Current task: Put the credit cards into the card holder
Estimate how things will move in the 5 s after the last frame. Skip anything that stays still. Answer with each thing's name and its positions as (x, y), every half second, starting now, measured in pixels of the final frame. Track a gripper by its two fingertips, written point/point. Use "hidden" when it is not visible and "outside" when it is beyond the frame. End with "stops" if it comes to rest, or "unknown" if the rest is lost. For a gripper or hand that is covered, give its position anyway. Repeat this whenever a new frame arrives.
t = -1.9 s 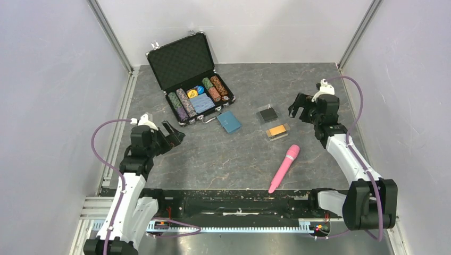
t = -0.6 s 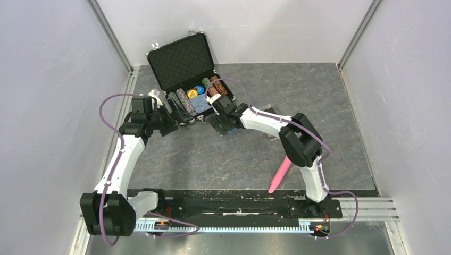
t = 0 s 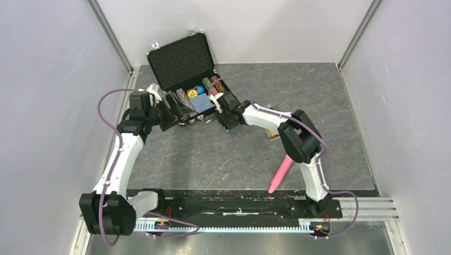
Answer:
blue card holder: (229, 122) (228, 125) (227, 120) (226, 116) (225, 111) (221, 122) (216, 132) (215, 143) stops
robot's left gripper: (179, 121)/(192, 111) (182, 125)/(194, 115) (192, 119)/(200, 109) (214, 116)/(216, 108) (218, 104)/(218, 104) (218, 104)/(218, 104) (211, 120)/(211, 120) (211, 131)/(211, 131) (213, 136)/(213, 136) stops
robot's right gripper: (227, 128)/(234, 122) (232, 126)/(232, 126) (236, 115)/(236, 115) (232, 115)/(232, 115) (232, 114)/(232, 114) (234, 119)/(242, 119) (239, 73)/(253, 70) (252, 55)/(263, 55) (251, 56)/(261, 58) (251, 56)/(260, 58) (261, 50)/(268, 54)

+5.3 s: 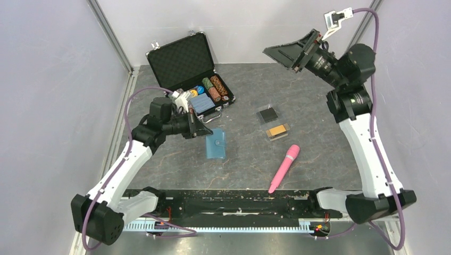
blue card holder: (216, 143) (214, 145) (214, 147) (218, 143) (223, 138) (222, 137) (221, 135) (221, 136) (221, 138) stops
robot's right gripper: (266, 49)/(271, 50) (260, 100)/(273, 101) (243, 131)/(259, 127) (230, 125)/(246, 120) (219, 129)/(229, 124) (221, 134)/(225, 131) (229, 132)/(230, 132) (240, 130)/(242, 128) (234, 126)/(248, 119) (231, 141)/(239, 137) (230, 140)/(230, 140)

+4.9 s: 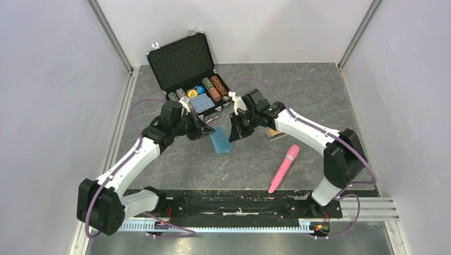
blue card holder: (221, 140) (227, 142) (224, 125) (227, 139) (227, 141) (224, 143) (228, 142) (228, 139) (230, 126) (234, 125) (233, 125)
robot's left gripper: (214, 130)/(214, 130) (197, 123)/(212, 119) (200, 119)/(214, 130) (216, 120)/(224, 135) (223, 122)/(227, 131) (225, 130)/(225, 130) (230, 129)/(230, 129) (224, 117)/(231, 128) (197, 117)/(214, 118) (215, 134)/(225, 131) (220, 132)/(228, 129)
robot's right gripper: (230, 140)/(231, 140) (227, 129)/(227, 129) (223, 126)/(223, 126) (224, 130)/(224, 130) (223, 130)/(223, 130) (230, 125)/(234, 115) (236, 135)/(237, 125) (231, 127)/(231, 127) (234, 116)/(234, 116) (239, 116)/(239, 116) (238, 115)/(238, 115)

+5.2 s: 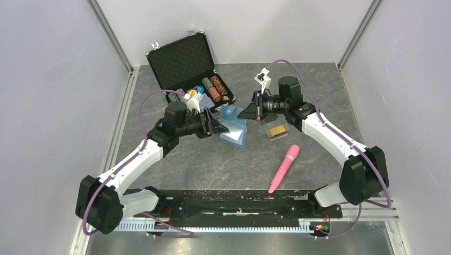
blue card holder: (233, 125) (233, 128) (233, 129) (232, 130) (231, 132) (231, 136) (228, 140) (225, 146) (225, 148) (225, 140) (223, 145)
robot's left gripper: (222, 131)/(228, 129) (225, 119)/(232, 117) (233, 119)/(234, 119) (221, 122)/(227, 124) (225, 119)/(234, 124) (233, 125)/(233, 125) (231, 129)/(231, 129) (229, 136)/(229, 136) (231, 137)/(231, 137) (230, 133)/(231, 133) (229, 133)/(229, 133)
robot's right gripper: (239, 116)/(239, 116) (238, 119)/(238, 119) (237, 119)/(237, 119) (237, 122)/(237, 122) (237, 122)/(237, 122) (237, 124)/(238, 124) (241, 128)/(247, 124) (243, 139)/(246, 132) (233, 145)/(233, 145) (235, 139)/(235, 139) (235, 138)/(237, 133)

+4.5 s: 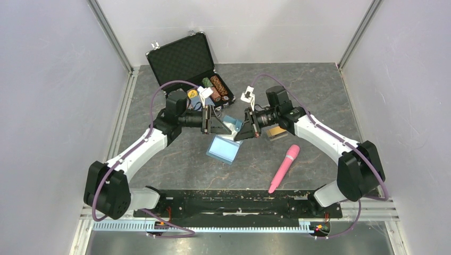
blue card holder: (225, 140) (223, 145) (221, 150) (225, 150) (231, 153) (246, 162) stops
black cards in clear case: hidden hidden hidden hidden hidden (268, 115) (268, 115) (268, 115) (268, 115) (267, 114) (258, 119)
robot's left gripper: (230, 133)/(231, 132) (229, 133)/(229, 133) (226, 143)/(226, 143) (220, 138)/(227, 140) (208, 125)/(222, 128) (211, 128)/(225, 129) (212, 125)/(226, 125) (228, 146)/(240, 146) (239, 156)/(249, 157) (240, 155)/(250, 156) (242, 153)/(251, 155)
robot's right gripper: (235, 139)/(235, 139) (235, 138)/(237, 133) (230, 147)/(231, 141) (228, 146)/(228, 145) (236, 155)/(236, 155) (251, 164)/(252, 164) (252, 159)/(261, 164) (262, 140)/(275, 146) (275, 137)/(284, 144) (275, 131)/(282, 135) (280, 127)/(281, 127)

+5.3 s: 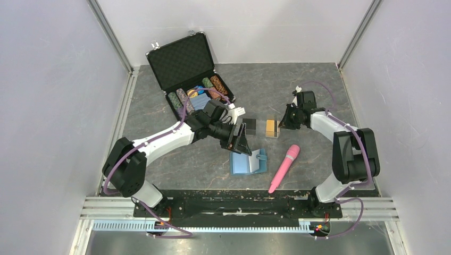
gold cards in clear case: (271, 128) (268, 125) (247, 132) (238, 137) (235, 136) (233, 137) stops
black cards in clear case: (249, 126) (246, 125) (225, 138) (215, 143) (212, 142) stops
robot's left gripper: (242, 152)/(251, 154) (237, 144)/(248, 144) (227, 138)/(238, 136) (221, 139)/(232, 137) (216, 139)/(227, 138) (218, 139)/(227, 137) (223, 140)/(228, 140) (228, 141)/(231, 141) stops
robot's right gripper: (280, 126)/(281, 126) (275, 121)/(275, 121) (252, 128)/(252, 128) (245, 134)/(245, 134) (242, 134)/(242, 134) (240, 135)/(241, 135) (240, 137)/(240, 137) stops

